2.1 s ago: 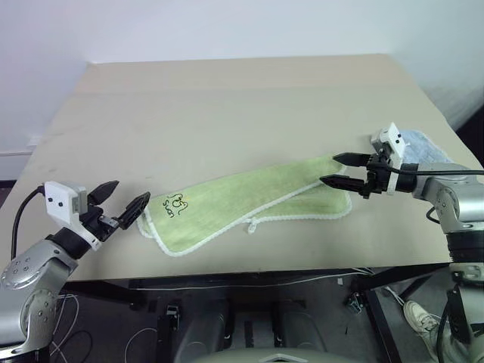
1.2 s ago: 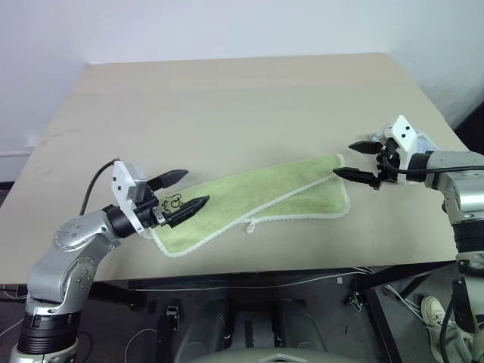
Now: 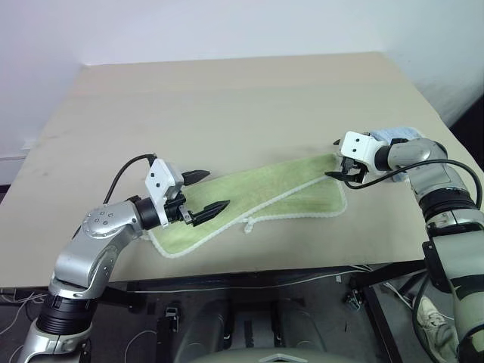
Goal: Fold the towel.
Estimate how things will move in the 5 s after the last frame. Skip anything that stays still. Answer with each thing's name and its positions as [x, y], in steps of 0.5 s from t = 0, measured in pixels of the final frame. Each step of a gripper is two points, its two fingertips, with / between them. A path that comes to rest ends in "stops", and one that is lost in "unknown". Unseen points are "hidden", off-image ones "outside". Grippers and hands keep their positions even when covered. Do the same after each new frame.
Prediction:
green towel with white trim: [242, 201] [241, 201] [240, 201] [240, 201] [240, 200] [241, 200] [242, 199] [242, 191] [229, 176] [230, 158] [232, 155]
left gripper: [210, 172]/[230, 200] [207, 175]/[228, 203] [206, 177]/[226, 205] [205, 179]/[225, 207] [204, 181]/[224, 209] [201, 181]/[220, 209] [193, 179]/[212, 207] [174, 179]/[194, 208] [170, 189]/[189, 222] [190, 202]/[211, 230] [196, 208]/[214, 236]
right gripper: [333, 144]/[324, 173] [340, 145]/[332, 175] [340, 144]/[331, 174] [338, 143]/[329, 173] [336, 142]/[326, 172] [330, 146]/[324, 164] [324, 148]/[324, 152] [317, 108]/[317, 112] [290, 55]/[289, 59] [292, 46]/[291, 50] [299, 46]/[298, 51]

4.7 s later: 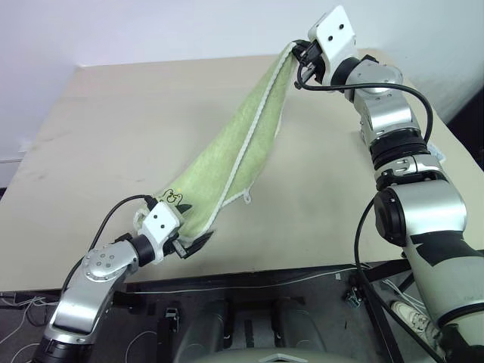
green towel with white trim: [230, 156] [234, 155] [235, 154] [242, 150] [223, 123] [217, 129] [218, 151] [220, 177] [221, 206] [217, 202] [214, 196]
left gripper: [192, 206]/[213, 231] [198, 209]/[215, 239] [204, 221]/[212, 238] [192, 204]/[194, 208] [117, 117]/[118, 119] [96, 118]/[97, 120] [101, 158]/[102, 161] [100, 197]/[101, 199] [86, 234]/[86, 236] [97, 192]/[98, 193] [107, 176]/[108, 178]
right gripper: [293, 44]/[292, 49] [302, 47]/[301, 52] [308, 48]/[308, 53] [310, 48]/[309, 52] [327, 43]/[327, 47] [335, 82]/[335, 85] [337, 138]/[337, 141] [343, 193]/[343, 197] [357, 232]/[356, 237] [340, 188]/[339, 192] [323, 170]/[321, 174]

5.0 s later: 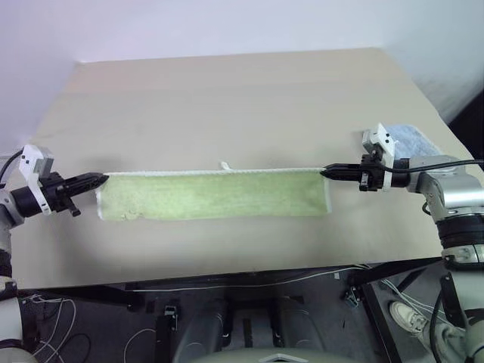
green towel with white trim: [214, 195] [215, 193] [216, 191] [215, 191] [215, 191] [214, 191] [219, 192] [224, 193] [216, 191] [204, 191] [196, 191]
left gripper: [107, 175]/[108, 177] [111, 169]/[118, 174] [117, 162]/[132, 173] [152, 162]/[169, 177] [188, 162]/[207, 181] [210, 166]/[229, 187] [208, 166]/[227, 187] [205, 166]/[225, 187] [205, 163]/[225, 184] [188, 153]/[210, 173] [155, 140]/[181, 158]
right gripper: [321, 169]/[320, 172] [317, 162]/[312, 172] [317, 159]/[307, 175] [319, 177]/[311, 182] [322, 195]/[316, 189] [322, 204]/[316, 192] [325, 202]/[320, 193] [328, 199]/[325, 195] [304, 178]/[302, 176] [256, 172]/[254, 170] [231, 186]/[230, 185]

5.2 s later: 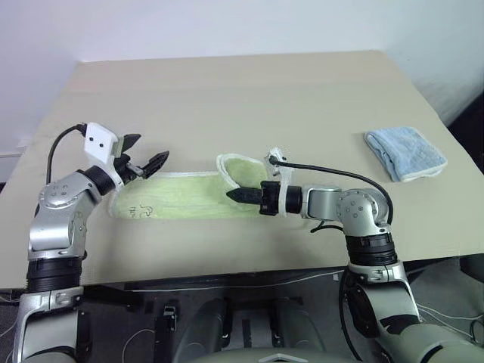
green towel with white trim: [194, 192] [209, 191] [203, 192] [198, 193] [195, 194] stops
left gripper: [141, 135]/[169, 151] [152, 140]/[178, 156] [166, 144]/[190, 160] [171, 151]/[194, 167] [163, 160]/[188, 175] [161, 155]/[187, 170] [219, 150]/[226, 157] [244, 185]/[246, 188] [242, 197]/[243, 199] [191, 183]/[202, 184] [113, 171]/[143, 172]
right gripper: [228, 195]/[226, 194] [296, 152]/[294, 149] [285, 176]/[283, 174] [262, 192]/[260, 190] [237, 206]/[235, 205] [226, 203]/[223, 200] [256, 161]/[250, 166] [246, 175]/[244, 178] [243, 181]/[242, 183] [236, 177]/[231, 189] [228, 168]/[218, 195]

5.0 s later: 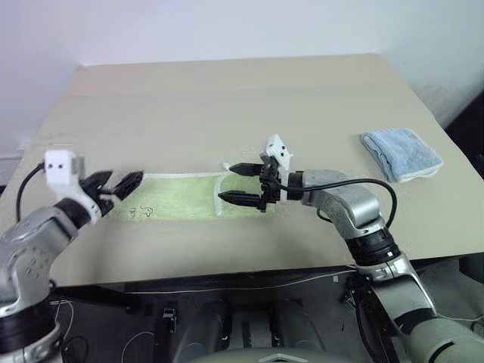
green towel with white trim: [193, 196] [192, 196] [194, 195] [194, 195] [194, 195] [195, 194] [211, 192] [226, 185] [231, 189] stops
left gripper: [113, 171]/[143, 172] [121, 220]/[132, 209] [110, 232]/[123, 208] [107, 219]/[118, 192] [115, 209]/[121, 193] [118, 202]/[120, 197] [144, 165]/[147, 161] [216, 155]/[218, 154] [250, 180]/[252, 179] [262, 182]/[265, 180] [267, 172]/[273, 170]
right gripper: [228, 168]/[218, 195] [222, 166]/[213, 195] [224, 168]/[216, 198] [223, 166]/[214, 197] [228, 165]/[216, 194] [231, 163]/[219, 191] [259, 152]/[245, 177] [304, 140]/[282, 157] [329, 147]/[302, 162] [334, 147]/[306, 162] [331, 142]/[304, 157]

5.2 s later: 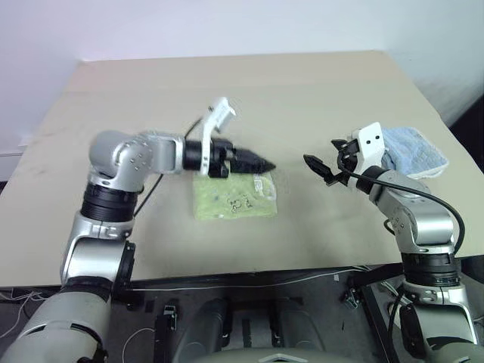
green towel with white trim: [234, 191] [232, 190] [233, 190] [232, 190] [233, 191] [233, 191] [233, 191] [233, 191] [242, 191] [245, 189] [247, 184]
left gripper: [268, 169]/[276, 166] [240, 142]/[252, 152] [222, 154]/[230, 167] [223, 172]/[226, 177] [227, 192]/[229, 195] [223, 193]/[225, 193] [210, 195]/[217, 188] [198, 198]/[210, 183] [215, 197]/[227, 182] [230, 190]/[239, 181] [233, 181]/[236, 177]
right gripper: [330, 141]/[303, 156] [293, 140]/[275, 150] [251, 139]/[244, 144] [233, 149]/[231, 152] [234, 171]/[232, 174] [239, 171]/[231, 179] [254, 166]/[243, 181] [269, 162]/[255, 183] [284, 160]/[270, 185] [290, 159]/[276, 184] [292, 158]/[278, 183]

